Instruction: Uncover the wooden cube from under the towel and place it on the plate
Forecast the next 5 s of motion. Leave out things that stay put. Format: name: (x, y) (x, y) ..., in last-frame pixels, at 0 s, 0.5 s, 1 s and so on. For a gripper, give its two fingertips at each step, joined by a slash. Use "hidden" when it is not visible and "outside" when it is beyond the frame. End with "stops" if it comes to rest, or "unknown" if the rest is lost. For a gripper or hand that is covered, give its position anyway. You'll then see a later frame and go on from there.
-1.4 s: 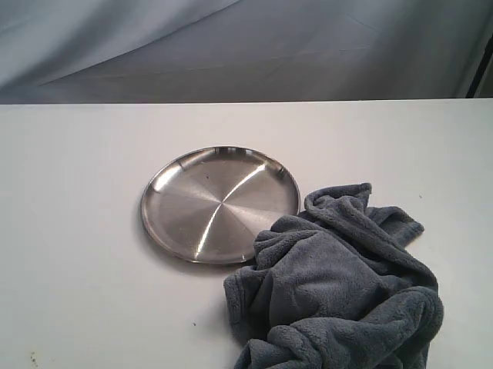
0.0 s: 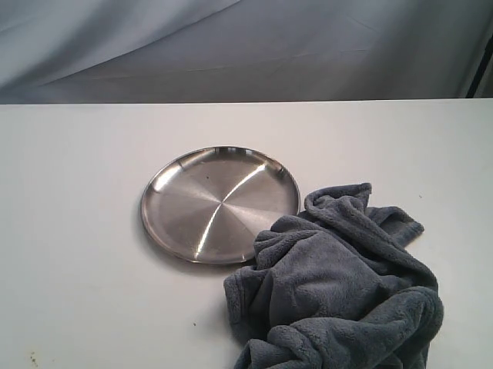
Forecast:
robot's left gripper: outside outside outside outside outside outside outside (52, 305)/(52, 305) (135, 351)/(135, 352) (121, 282)/(122, 282) (291, 210)/(292, 210)

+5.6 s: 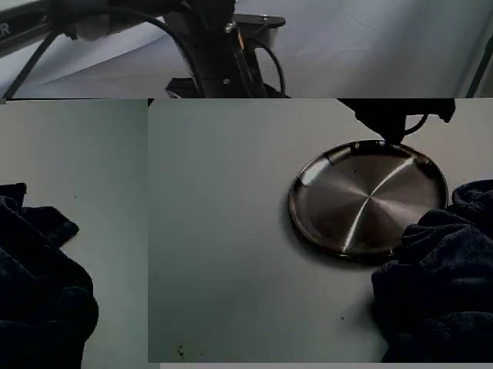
robot's left gripper: (251, 149)/(252, 149) (173, 225)/(173, 225) (204, 271)/(205, 272) (207, 269)/(208, 269) (207, 269)/(208, 269) (247, 307)/(247, 308) (249, 298)/(266, 314) (250, 344)/outside (267, 365)/(269, 367) (275, 325)/(278, 327) (271, 240)/(273, 242)

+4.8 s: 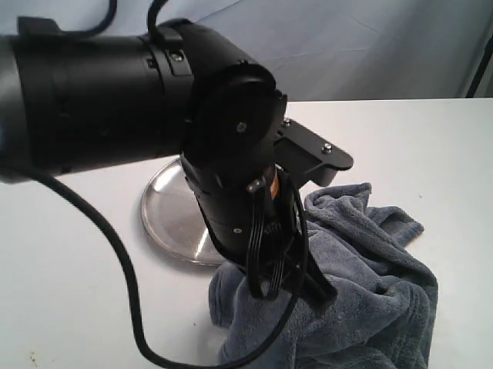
grey towel: (333, 286) (333, 268) (348, 206) (377, 201) (404, 223) (407, 234) (402, 240) stops
robot's left gripper: (267, 275)/(269, 277) (279, 180)/(281, 182) (329, 51)/(331, 53) (429, 41)/(431, 43) outside outside (462, 91)/outside (359, 140)/(360, 141) (313, 173)/(339, 186) (311, 191)/(374, 220) (319, 217)/(351, 234)

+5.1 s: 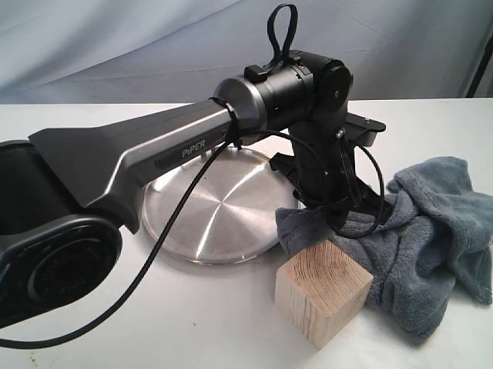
grey towel: (403, 243) (425, 223) (447, 204) (416, 217) stops
robot's left gripper: (326, 221)/(343, 230) (383, 173)/(388, 175) (481, 142)/(487, 145) (422, 166)/(472, 202) (402, 149)/(421, 165) (383, 141)/(383, 141) (287, 246)/(310, 271) (287, 262)/(344, 343) (308, 264)/(375, 336) (302, 252)/(369, 319) (299, 267)/(364, 331)

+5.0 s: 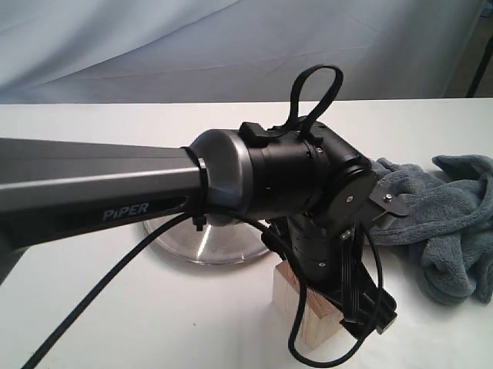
wooden cube: (319, 293) (323, 297) (313, 293) (263, 226) (197, 169) (192, 175) (201, 189) stops
robot's left gripper: (299, 267)/(364, 331) (299, 291)/(345, 345) (285, 288)/(329, 344) (246, 229)/(297, 274) (171, 174)/(222, 195) (175, 172)/(222, 189) (186, 186)/(228, 204) (184, 192)/(226, 212) (181, 180)/(230, 203) (185, 140)/(226, 158) (169, 133)/(170, 133)

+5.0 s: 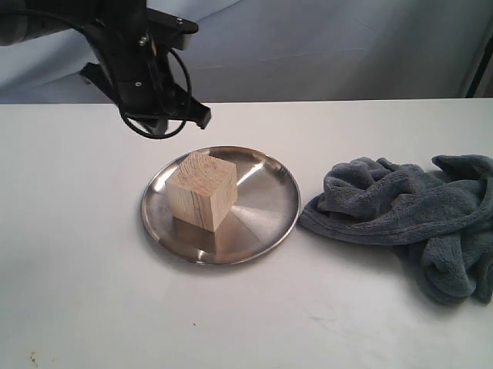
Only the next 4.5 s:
robot's left gripper: (161, 134)/(162, 134) (55, 153)/(56, 153) outside outside outside outside outside outside outside outside

